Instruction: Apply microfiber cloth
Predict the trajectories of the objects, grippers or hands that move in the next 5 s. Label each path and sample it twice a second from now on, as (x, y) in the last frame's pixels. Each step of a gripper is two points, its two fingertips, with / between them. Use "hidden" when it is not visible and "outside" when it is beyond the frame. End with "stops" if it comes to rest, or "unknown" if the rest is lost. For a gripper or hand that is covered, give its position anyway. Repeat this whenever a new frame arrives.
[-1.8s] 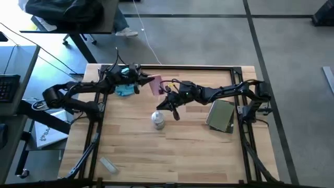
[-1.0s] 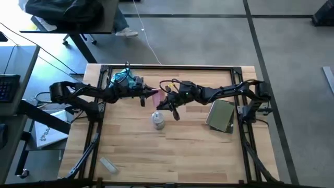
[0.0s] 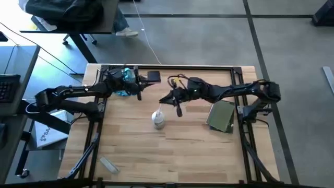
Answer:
left gripper: (155, 83)/(154, 81) (159, 83)/(158, 85) (159, 84)/(158, 86) (159, 85)/(158, 86) (160, 85)/(160, 86) (160, 89)/(160, 91) (162, 89)/(161, 91) (164, 89)/(163, 92) (163, 88)/(164, 93) (163, 90)/(164, 94) (159, 93)/(160, 98)
right gripper: (159, 100)/(159, 103) (169, 90)/(170, 92) (162, 99)/(162, 101) (161, 95)/(161, 97) (168, 79)/(168, 81) (164, 79)/(165, 81) (163, 84)/(164, 85) (163, 86)/(164, 88) (163, 85)/(164, 86) stops

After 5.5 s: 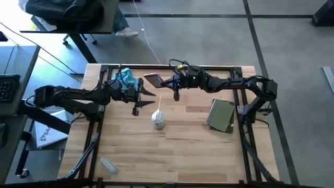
pink smartphone: (156, 80) (166, 83) (165, 88) (164, 91) (165, 90) (165, 89) (165, 89) (165, 90) (164, 91) stops
white-capped spray bottle: (158, 120) (158, 120) (158, 120) (158, 120) (158, 120) (158, 122) (157, 125) (157, 127) (156, 129) stops
left gripper: (156, 95)/(156, 102) (162, 103)/(161, 106) (162, 108)/(162, 109) (161, 107)/(161, 109) (161, 107)/(160, 109) (161, 108)/(160, 109) (160, 108)/(160, 110) (160, 108)/(159, 110) (159, 110)/(158, 111) (156, 113)/(156, 114) (158, 118)/(157, 119)
right gripper: (160, 84)/(161, 86) (170, 87)/(170, 89) (169, 92)/(170, 93) (169, 95)/(170, 97) (169, 94)/(170, 95) (169, 93)/(170, 95) (169, 94)/(170, 96) (169, 94)/(170, 96) (169, 95)/(170, 97) stops

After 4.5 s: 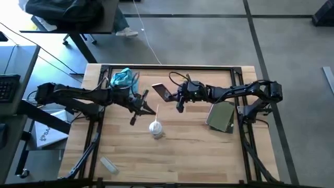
pink smartphone: (163, 92) (163, 92) (163, 92) (163, 97) (163, 100) (168, 102) (172, 105) (179, 104) (187, 121) (178, 142) (175, 141)
left gripper: (156, 113)/(156, 114) (158, 118)/(157, 119) (158, 119)/(157, 120) (158, 119)/(157, 120) (158, 119)/(157, 121) (157, 119)/(157, 121) (156, 120)/(156, 121) (154, 120)/(153, 121) (149, 131)/(148, 132) (150, 139)/(150, 141) (157, 135)/(156, 138)
right gripper: (168, 97)/(169, 99) (168, 97)/(169, 99) (168, 97)/(169, 99) (167, 101)/(168, 103) (168, 105)/(169, 106) (173, 107)/(174, 108) (178, 108)/(178, 110) (184, 107)/(184, 109) (192, 123)/(191, 125) (184, 144)/(183, 146) (180, 142)/(179, 145)

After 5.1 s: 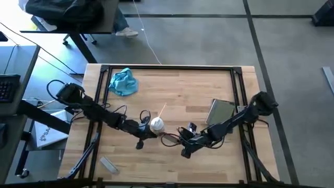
pink smartphone: (175, 140) (174, 128) (178, 117) (175, 114) (171, 114) (167, 114) (167, 118) (168, 119) (169, 120) stops
white-capped spray bottle: (158, 127) (161, 109) (166, 97) (167, 94) stops
blue microfiber cloth: (123, 83) (123, 83) (123, 83) (123, 83) (123, 83) (123, 83) (124, 83) (124, 84) (132, 93) (142, 109) (150, 120)
left gripper: (158, 134)/(157, 137) (161, 115)/(161, 118) (163, 102)/(162, 104) (155, 97)/(155, 99) (144, 93)/(145, 97) (134, 90)/(135, 94) (133, 84)/(131, 88) (133, 85)/(131, 89) (139, 96)/(136, 100) (144, 110)/(143, 113) (148, 119)/(148, 122)
right gripper: (180, 141)/(179, 143) (179, 130)/(178, 132) (182, 120)/(182, 122) (180, 118)/(180, 120) (176, 118)/(176, 120) (172, 119)/(172, 121) (172, 123)/(173, 125) (174, 124)/(174, 126) (175, 125)/(176, 127) (175, 126)/(175, 128) (172, 126)/(173, 128)

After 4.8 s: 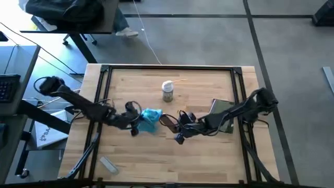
pink smartphone: (170, 124) (164, 120) (158, 117) (156, 116) (155, 114) (155, 114) (157, 118) (157, 119) (157, 120) (159, 121) (161, 121)
blue microfiber cloth: (149, 120) (152, 121) (156, 121) (152, 113) (152, 112) (154, 115) (152, 116) (149, 122) (147, 127) (145, 131) (145, 134)
left gripper: (147, 119)/(147, 121) (150, 121)/(149, 123) (153, 123)/(152, 125) (150, 115)/(150, 118) (151, 115)/(151, 118) (152, 117)/(153, 119) (148, 114)/(149, 116) (145, 118)/(145, 120) (142, 122)/(141, 124) (141, 122)/(140, 126) (141, 121)/(139, 127)
right gripper: (174, 127)/(175, 129) (169, 125)/(170, 127) (164, 124)/(164, 125) (162, 123)/(163, 125) (161, 121)/(161, 123) (161, 122)/(161, 123) (162, 125)/(163, 126) (163, 125)/(163, 127) (163, 125)/(164, 127) (165, 126)/(165, 127) (167, 126)/(168, 127)

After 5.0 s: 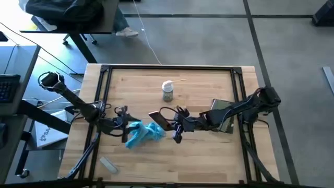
pink smartphone: (161, 121) (160, 118) (160, 114) (159, 111) (158, 111) (158, 117) (160, 123) (161, 122) (160, 122) (159, 119) (159, 119)
blue microfiber cloth: (145, 134) (147, 129) (150, 124) (153, 120) (155, 121) (152, 118) (151, 119) (154, 121) (153, 119) (151, 120) (149, 118)
left gripper: (141, 121)/(139, 127) (145, 117)/(144, 122) (149, 113)/(149, 117) (153, 109)/(154, 111) (159, 115)/(160, 117) (157, 109)/(158, 111) (156, 110)/(157, 112) (162, 119)/(162, 122) (161, 114)/(162, 116) (154, 115)/(155, 117) (149, 111)/(149, 113)
right gripper: (167, 126)/(168, 127) (166, 123)/(167, 125) (165, 121)/(166, 122) (164, 118)/(165, 120) (164, 119)/(164, 120) (163, 124)/(164, 125) (165, 129)/(166, 131) (165, 129)/(166, 130) (165, 129)/(166, 131) (164, 125)/(165, 126) (164, 125)/(165, 126)

